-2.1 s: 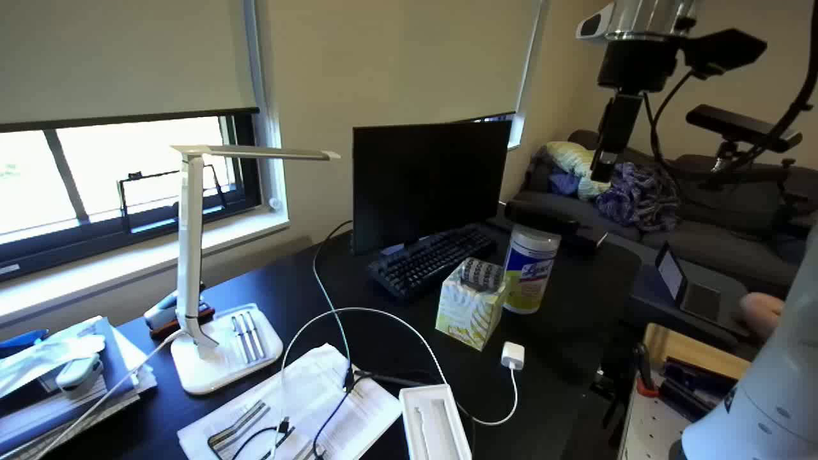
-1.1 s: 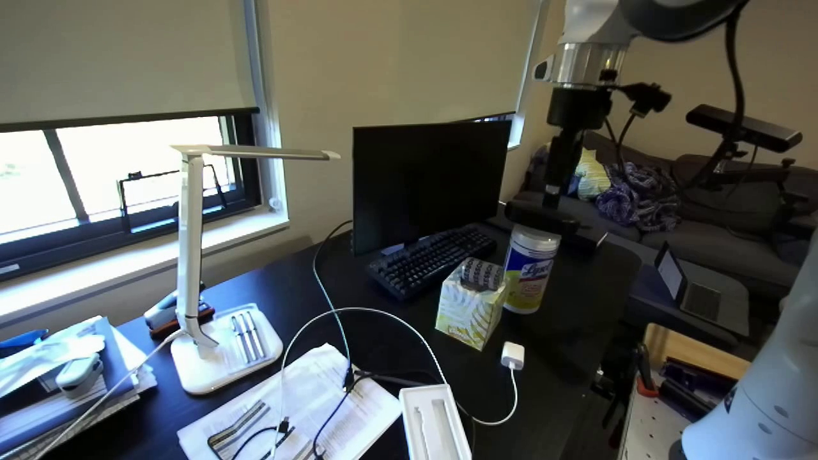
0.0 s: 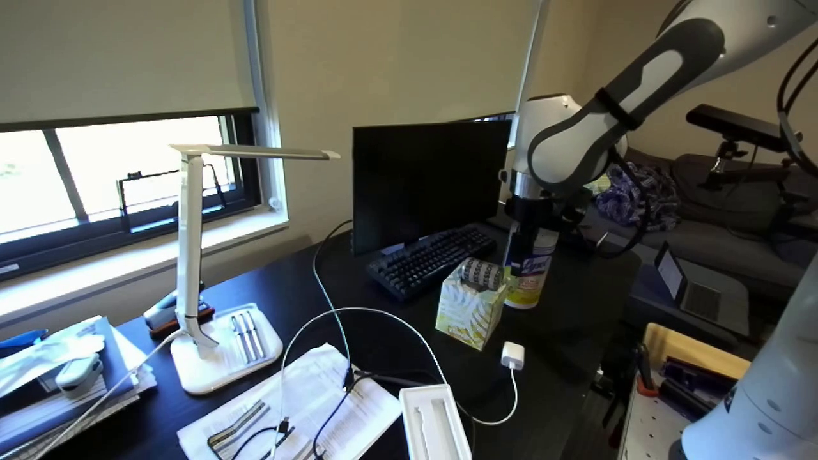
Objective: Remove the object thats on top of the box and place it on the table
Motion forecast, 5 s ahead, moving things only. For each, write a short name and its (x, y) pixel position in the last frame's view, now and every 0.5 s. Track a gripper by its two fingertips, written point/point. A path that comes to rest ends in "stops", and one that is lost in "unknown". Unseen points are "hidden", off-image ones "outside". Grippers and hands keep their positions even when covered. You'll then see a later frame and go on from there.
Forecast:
gripper: (527, 256)/(516, 274) (519, 260)/(511, 277) (518, 260)/(512, 278) (537, 230)/(537, 247) (539, 234)/(540, 250) (532, 229)/(531, 245) (518, 237)/(516, 255) (504, 245)/(499, 263) (496, 252)/(489, 270) (492, 256)/(481, 274) (487, 263)/(479, 273)

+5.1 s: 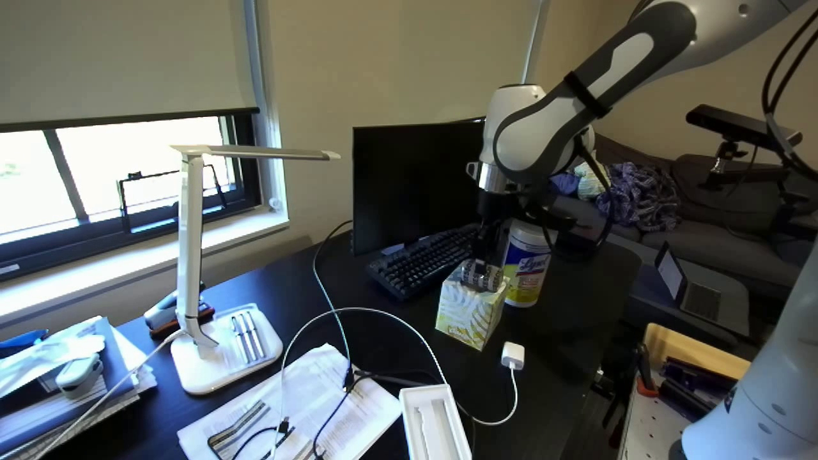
gray patterned roll: (482, 275) (478, 276) (476, 278) (467, 266) (470, 209) (484, 151) (512, 131) (527, 127) (534, 133) (562, 153) (570, 174)
gripper: (486, 264)/(480, 272) (483, 267)/(481, 269) (478, 269)/(477, 270) (467, 266)/(466, 267) (470, 203)/(470, 203) (488, 132)/(487, 132) (515, 106)/(514, 106) (541, 124)/(540, 124) (539, 126)/(539, 125) (563, 146)/(562, 146) (572, 167)/(571, 167)

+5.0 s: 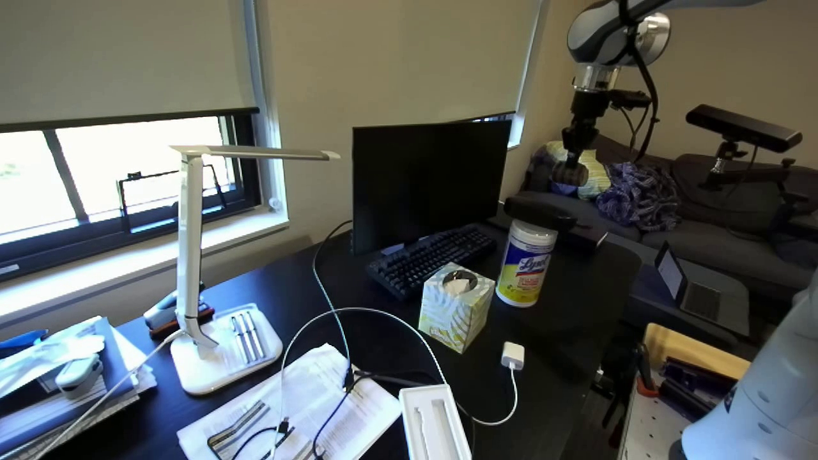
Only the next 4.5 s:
gray patterned roll: (570, 174) (558, 191) (556, 194) (553, 214) (550, 234) (546, 251) (540, 260) (538, 276) stops
gripper: (572, 167)/(571, 167) (560, 186)/(559, 186) (559, 188)/(558, 188) (558, 216)/(557, 217) (552, 232)/(552, 233) (546, 245)/(545, 245) (544, 240)/(539, 243) (553, 229)/(541, 234) (564, 194)/(547, 195) (564, 161)/(546, 164)

